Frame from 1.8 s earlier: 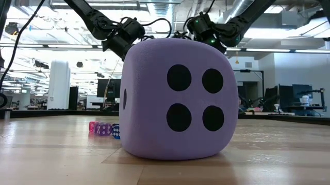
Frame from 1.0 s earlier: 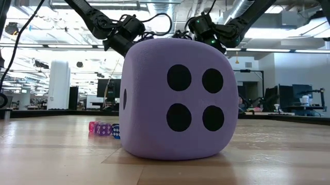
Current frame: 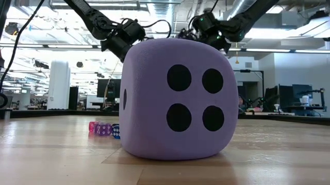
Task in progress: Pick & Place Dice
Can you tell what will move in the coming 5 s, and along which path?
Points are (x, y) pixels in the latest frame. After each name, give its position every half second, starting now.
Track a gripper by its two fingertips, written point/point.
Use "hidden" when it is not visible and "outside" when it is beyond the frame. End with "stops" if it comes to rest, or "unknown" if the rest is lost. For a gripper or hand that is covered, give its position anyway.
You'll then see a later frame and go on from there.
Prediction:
robot's left gripper: (157, 85)/(161, 81) (152, 89)/(156, 85) (159, 82)/(165, 75) (162, 76)/(169, 69) (159, 82)/(168, 71) (153, 90)/(162, 87) (154, 90)/(159, 89) (155, 90)/(155, 90) (160, 87)/(160, 87) (162, 84)/(162, 84) (169, 82)/(169, 82)
robot's right gripper: (164, 66)/(164, 66) (184, 49)/(184, 49) (207, 44)/(207, 44) (221, 36)/(221, 36) stops

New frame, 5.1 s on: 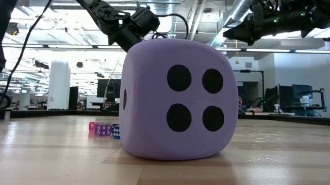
robot's left gripper: (173, 85)/(173, 85) (163, 94)/(163, 94) (164, 99)/(164, 99) (168, 98)/(168, 98) (173, 88)/(173, 88) (151, 87)/(151, 87) (149, 103)/(149, 103) (154, 100)/(154, 100) (154, 98)/(154, 98) (157, 97)/(157, 97) (151, 99)/(151, 99)

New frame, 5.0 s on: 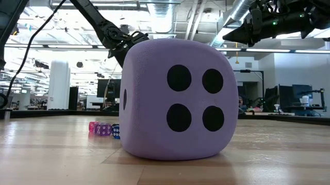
robot's left gripper: (151, 99)/(151, 99) (160, 81)/(160, 81) (162, 99)/(162, 99) (160, 101)/(160, 101) (162, 101)/(162, 101) (168, 84)/(168, 84) (168, 57)/(168, 57) (162, 51)/(162, 51) (159, 54)/(159, 54) (161, 51)/(161, 51) (164, 44)/(164, 44)

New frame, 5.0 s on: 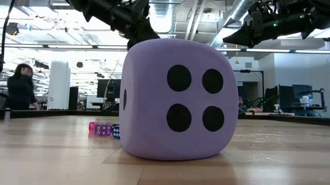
large purple foam die: (178, 99) (178, 99) (178, 99) (178, 99) (179, 99) (181, 99) (183, 99) (230, 94) (299, 101) (322, 102) (321, 104)
robot's left gripper: (165, 43)/(165, 43) (166, 18)/(166, 18) outside outside outside (179, 15)/(179, 15) (174, 60)/(174, 60) (179, 86)/(179, 86) (199, 42)/(199, 42) (247, 45)/(247, 45) (279, 47)/(279, 47)

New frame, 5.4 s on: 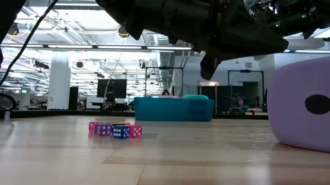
large purple foam die: (321, 104) (321, 104) (321, 104) (321, 104) (321, 104) (310, 103) (256, 101) (273, 104) (243, 104) (200, 103) (173, 103)
robot's left gripper: (288, 43)/(288, 43) (285, 51)/(285, 51) (284, 48)/(284, 48) (228, 33)/(228, 33) (200, 14)/(200, 14) outside outside stops
robot's right gripper: (223, 44)/(223, 44) (225, 41)/(225, 41) (245, 33)/(245, 33) (258, 42)/(258, 42) (290, 31)/(290, 31) (291, 70)/(291, 70) (213, 87)/(213, 87) (263, 49)/(263, 49) (234, 73)/(234, 73) (187, 85)/(187, 85) (186, 66)/(186, 66)

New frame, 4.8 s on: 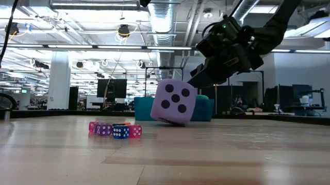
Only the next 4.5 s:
large purple foam die: (174, 102) (170, 104) (167, 106) stops
robot's left gripper: outside outside (172, 44)/(172, 44) (169, 44)/(169, 44) (162, 28)/(162, 28) (155, 49)/(155, 49) (155, 49)/(155, 49) (156, 48)/(157, 47) (154, 51)/(158, 44) (154, 51)/(158, 43)
robot's right gripper: (185, 86)/(185, 86) (202, 45)/(202, 45) (214, 38)/(214, 38) (213, 46)/(213, 46) (215, 47)/(215, 47) (227, 44)/(227, 44) (242, 29)/(242, 29) (246, 29)/(246, 29) stops

